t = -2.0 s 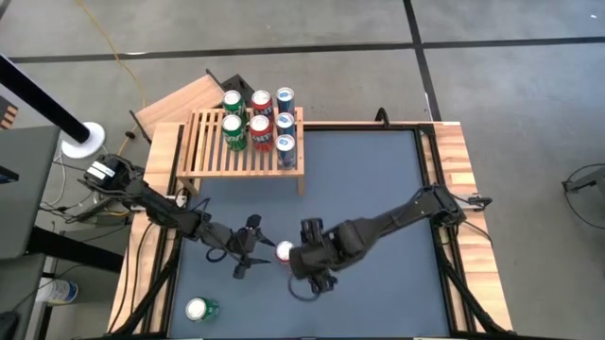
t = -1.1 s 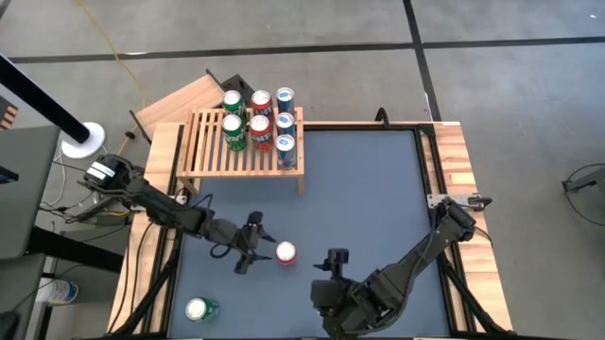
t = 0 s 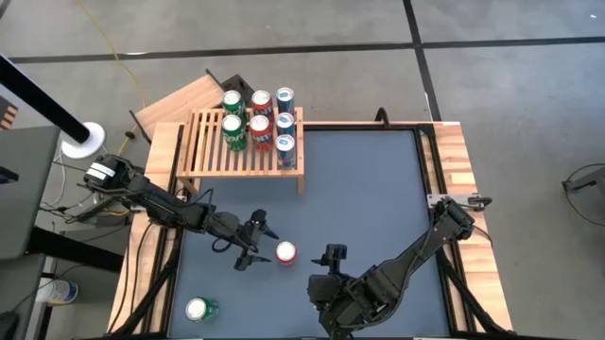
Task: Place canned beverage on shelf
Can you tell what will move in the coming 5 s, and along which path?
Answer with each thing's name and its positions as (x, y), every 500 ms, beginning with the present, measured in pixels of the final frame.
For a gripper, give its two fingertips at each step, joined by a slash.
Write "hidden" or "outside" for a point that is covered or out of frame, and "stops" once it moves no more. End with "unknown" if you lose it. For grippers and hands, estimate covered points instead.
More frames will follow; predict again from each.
red soda can: (286, 253) (286, 253) (286, 253) (286, 253) (286, 255) (285, 258) (285, 259) (276, 239) (261, 202) (255, 171) (258, 158)
robot's left gripper: (279, 240)/(272, 261) (282, 237)/(274, 259) (291, 243)/(283, 265) (293, 242)/(286, 264) (296, 247)/(289, 269) (294, 251)/(285, 272) (293, 251)/(284, 271) (289, 246)/(282, 266) (263, 192)/(264, 214) (258, 155)/(263, 176) (259, 142)/(264, 159)

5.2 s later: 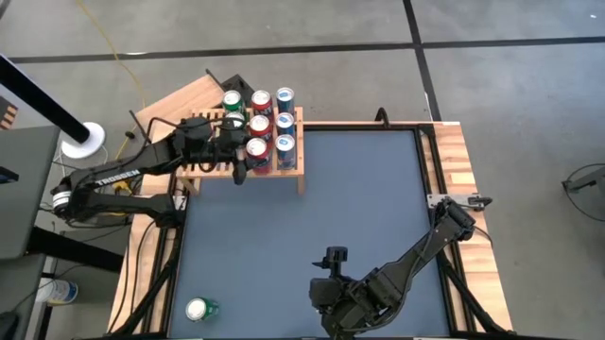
robot's left gripper: (260, 140)/(266, 158) (262, 141)/(268, 159) (263, 143)/(268, 160) (263, 145)/(267, 164) (262, 140)/(268, 160) (262, 138)/(268, 158) (258, 134)/(265, 154) (246, 135)/(249, 157) (247, 171)/(248, 194) (257, 177)/(259, 189) (265, 178)/(265, 179)

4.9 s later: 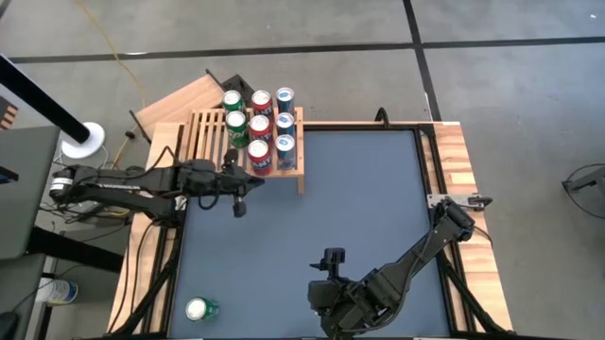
robot's left gripper: (265, 181)/(265, 181) (264, 171)/(264, 171) (264, 167)/(264, 167) (264, 167)/(264, 167) (250, 162)/(250, 162) (235, 130)/(235, 130) (226, 111)/(232, 116) (229, 106)/(241, 117) (233, 109)/(245, 120) stops

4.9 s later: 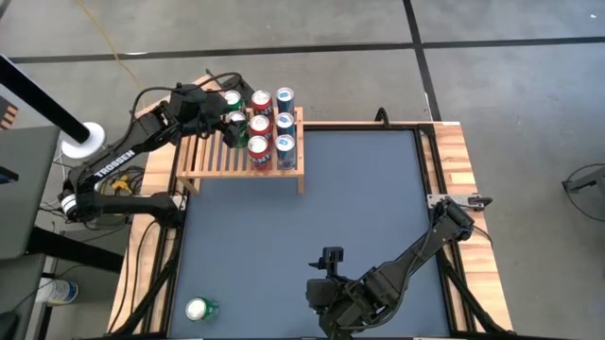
robot's left gripper: (231, 112)/(243, 124) (229, 108)/(243, 123) (230, 110)/(244, 126) (229, 110)/(243, 126) (229, 112)/(240, 125) (226, 112)/(236, 123) (222, 113)/(233, 124) (227, 116)/(237, 127) (223, 116)/(234, 126) (223, 115)/(234, 127) (215, 110)/(231, 126)

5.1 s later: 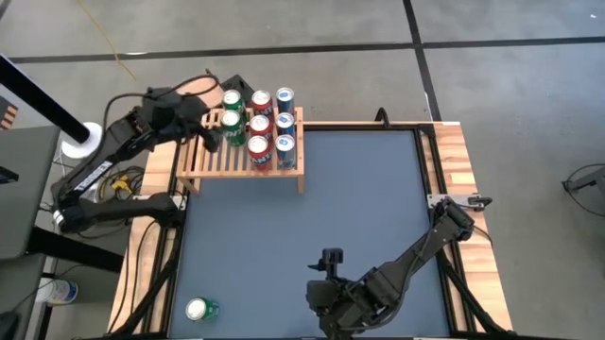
green soda can: (201, 310) (201, 310) (201, 310) (201, 310) (201, 310) (201, 311) (204, 308) (215, 288) (225, 259) (234, 230) (238, 233)
robot's left gripper: (212, 109)/(228, 125) (223, 157)/(216, 179) (219, 250)/(196, 267) (208, 298)/(190, 320) (201, 306)/(181, 326) (205, 308)/(186, 326) (211, 306)/(193, 323) (232, 268)/(226, 289) (229, 219)/(240, 233) (227, 213)/(241, 222) (231, 217)/(246, 231)
robot's right gripper: (307, 294)/(309, 267) (304, 288)/(306, 262) (302, 286)/(304, 260) (291, 282)/(295, 255) (275, 276)/(283, 250) (272, 274)/(280, 249) (272, 278)/(279, 253) (274, 279)/(279, 253) (276, 278)/(276, 252) (286, 293)/(280, 269) (282, 288)/(275, 263)

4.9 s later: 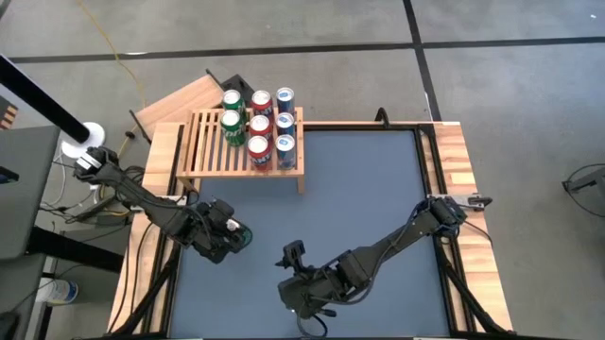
robot's left gripper: (231, 217)/(246, 230) (230, 214)/(245, 229) (233, 203)/(239, 226) (232, 222)/(223, 251) (226, 227)/(216, 254) (228, 219)/(224, 245) (228, 217)/(227, 241) (234, 222)/(231, 246) (240, 224)/(236, 248) (245, 222)/(240, 246) (248, 221)/(243, 243)
robot's right gripper: (282, 288)/(276, 264) (279, 283)/(274, 258) (279, 284)/(275, 259) (278, 285)/(277, 259) (275, 279)/(275, 254) (274, 278)/(274, 252) (274, 275)/(273, 249) (272, 273)/(272, 247) stops

